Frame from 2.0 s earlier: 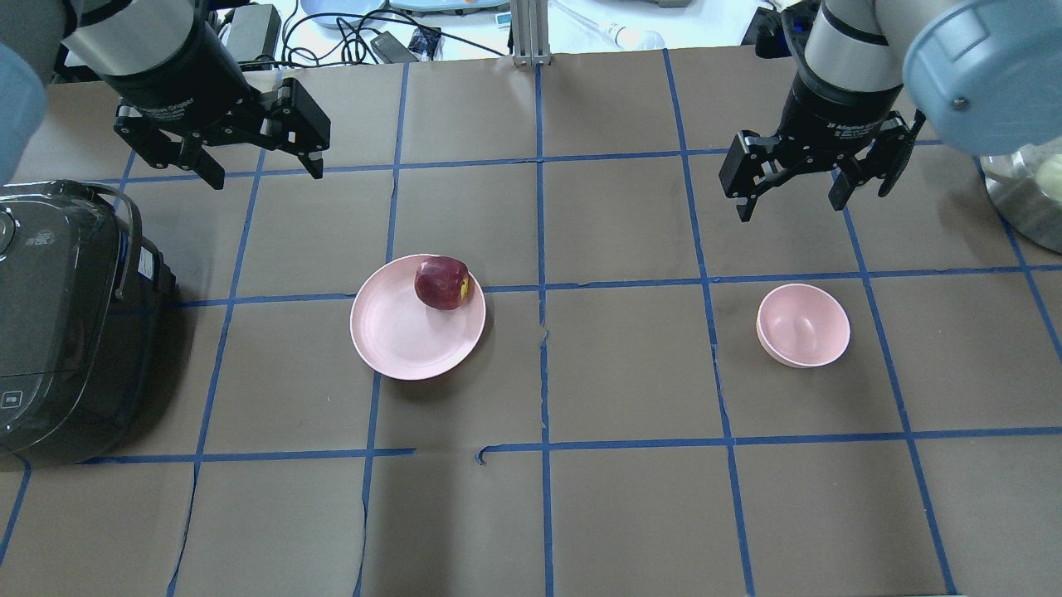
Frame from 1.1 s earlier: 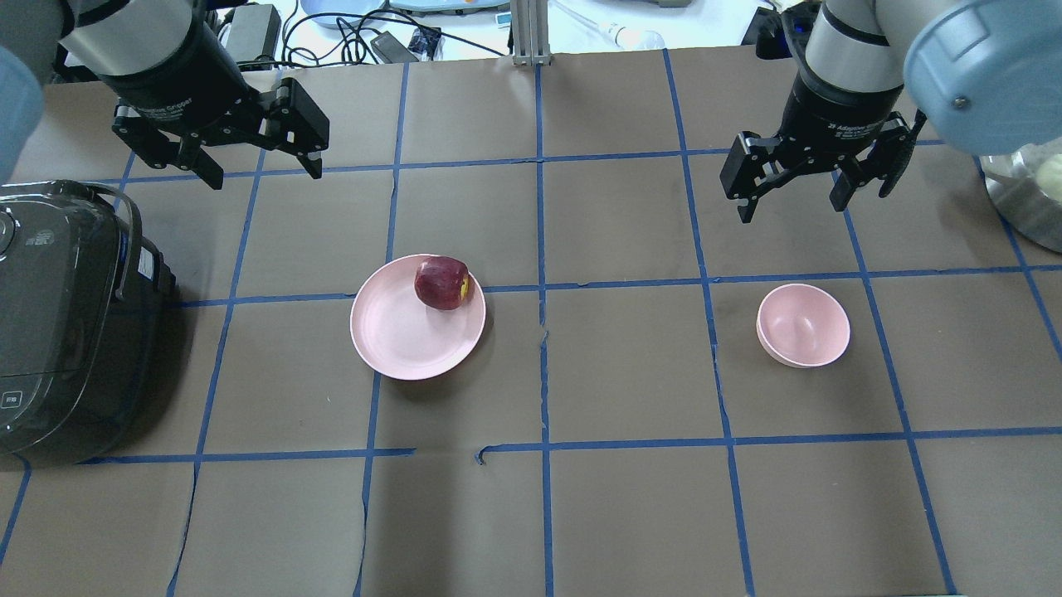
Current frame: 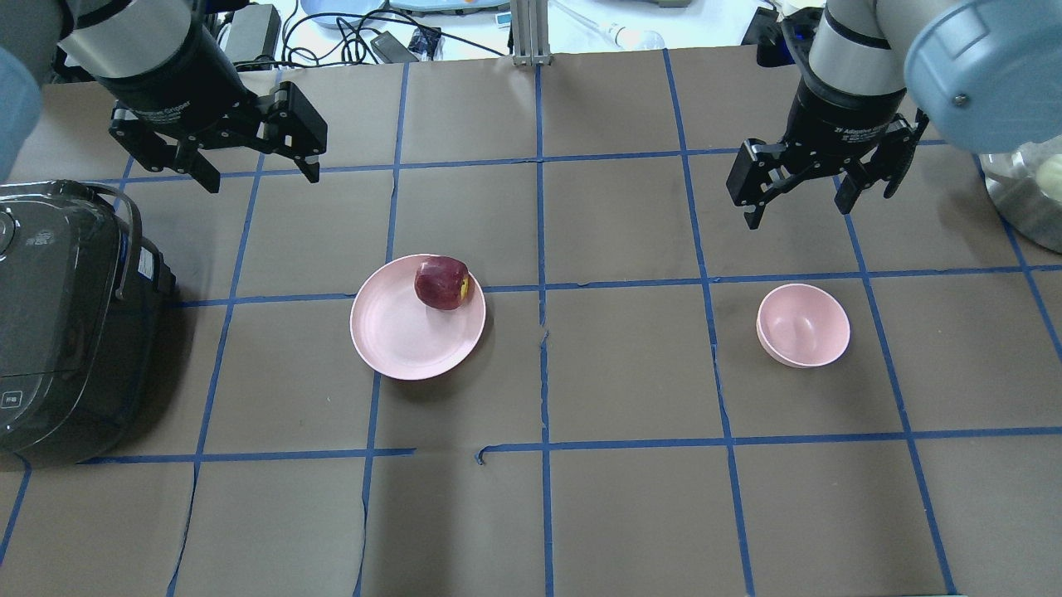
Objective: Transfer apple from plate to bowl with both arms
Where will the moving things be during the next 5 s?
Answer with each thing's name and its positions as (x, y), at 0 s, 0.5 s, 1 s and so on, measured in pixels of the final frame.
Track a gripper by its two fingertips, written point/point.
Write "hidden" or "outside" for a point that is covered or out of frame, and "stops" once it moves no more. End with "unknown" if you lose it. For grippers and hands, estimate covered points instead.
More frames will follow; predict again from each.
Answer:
red apple: (441, 282) (441, 282) (441, 282) (441, 282) (441, 282) (441, 282) (441, 283) (441, 285) (426, 273) (397, 253) (405, 243)
small pink bowl: (803, 325) (803, 325) (803, 325) (803, 325) (803, 325) (803, 325) (804, 328) (804, 335) (764, 332) (666, 326) (653, 337)
robot's left gripper: (223, 186)/(314, 176) (220, 188)/(311, 177) (234, 188)/(322, 176) (316, 186)/(393, 175) (372, 233)/(436, 227) (402, 262)/(461, 258) (415, 280)/(471, 279) (419, 285)/(471, 287) (403, 273)/(451, 278) (374, 251)/(424, 256) (359, 234)/(411, 240)
robot's right gripper: (753, 224)/(837, 211) (754, 223)/(837, 210) (756, 219)/(840, 207) (809, 216)/(889, 210) (822, 242)/(888, 232) (821, 308)/(879, 295) (812, 334)/(861, 323) (830, 336)/(837, 334) (800, 333)/(803, 333) (698, 336)/(701, 336) (675, 351)/(678, 352)

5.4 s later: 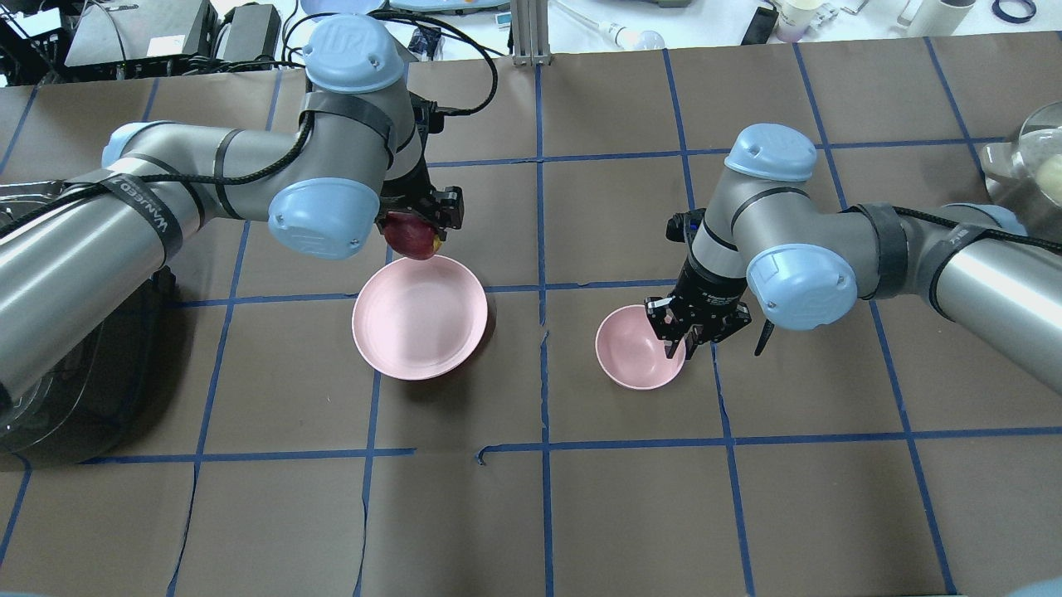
red apple: (412, 234) (462, 245) (541, 283) (615, 322) (649, 333) hidden hidden hidden (636, 339) stops
robot's left gripper: (387, 229)/(439, 235) (435, 240)/(490, 241) (505, 263)/(561, 255) (584, 324)/(640, 312) (617, 335)/(672, 324) (615, 339)/(668, 331) (614, 333)/(669, 325) (603, 316)/(668, 304) (559, 274)/(627, 261) (431, 220)/(504, 213) (293, 188)/(376, 182)
robot's right gripper: (671, 354)/(683, 355) (666, 307)/(726, 311) (760, 196)/(840, 200) (822, 129)/(911, 139) (827, 121)/(916, 132) (827, 122)/(917, 133) (829, 122)/(919, 133) (829, 123)/(919, 133) (829, 123)/(919, 133) (802, 126)/(892, 133) (725, 144)/(814, 144)

